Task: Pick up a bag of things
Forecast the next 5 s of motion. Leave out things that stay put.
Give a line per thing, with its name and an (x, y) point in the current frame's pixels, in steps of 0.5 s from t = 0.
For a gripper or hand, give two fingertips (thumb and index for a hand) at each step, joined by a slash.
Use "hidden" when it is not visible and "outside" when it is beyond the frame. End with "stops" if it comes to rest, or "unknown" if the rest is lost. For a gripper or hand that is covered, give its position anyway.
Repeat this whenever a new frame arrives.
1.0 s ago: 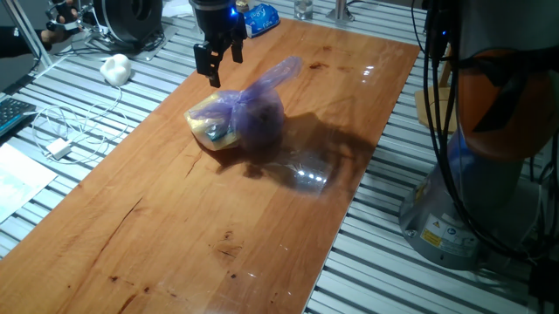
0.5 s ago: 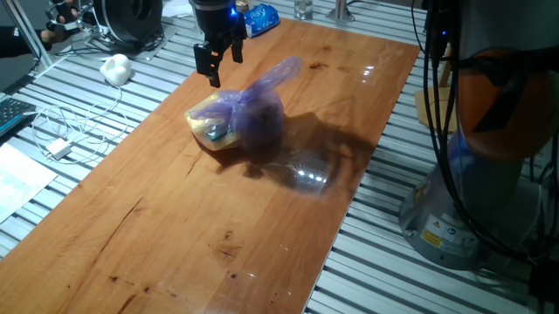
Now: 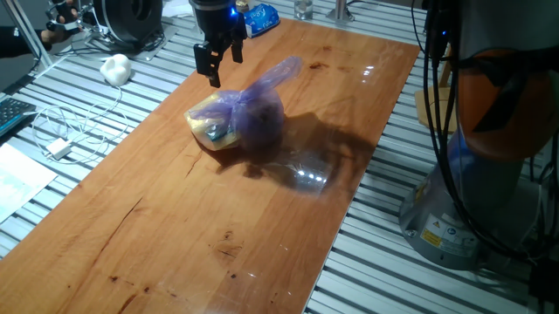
human hand: (61, 31)/(67, 9) (62, 31)/(68, 9) (62, 31)/(69, 10) (63, 31)/(69, 10) (56, 23)/(64, 6) outside outside outside (46, 8)/(51, 1) (48, 12)/(53, 2) (48, 12)/(54, 2)
gripper: (216, 85)/(237, 63) (220, 85)/(236, 68) (226, 82)/(232, 75) (229, 79)/(229, 79) (228, 79)/(228, 79) (228, 79)/(228, 79) (227, 81)/(230, 77) (224, 97)/(235, 83) (221, 111)/(239, 89) (222, 119)/(240, 96) (227, 121)/(238, 105)

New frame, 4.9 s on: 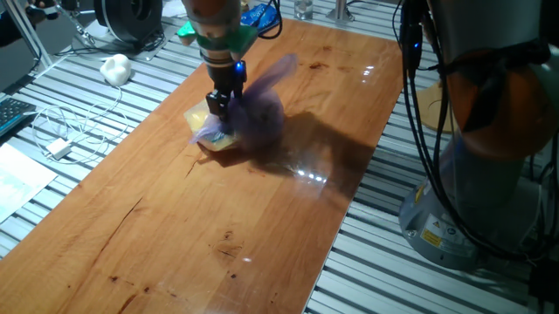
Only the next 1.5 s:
purple plastic bag of items: (238, 116) (234, 119) (231, 118) (233, 106)
gripper: (225, 121)/(240, 101) (229, 122)/(237, 111) (225, 111)/(226, 110) (225, 97)/(225, 97)

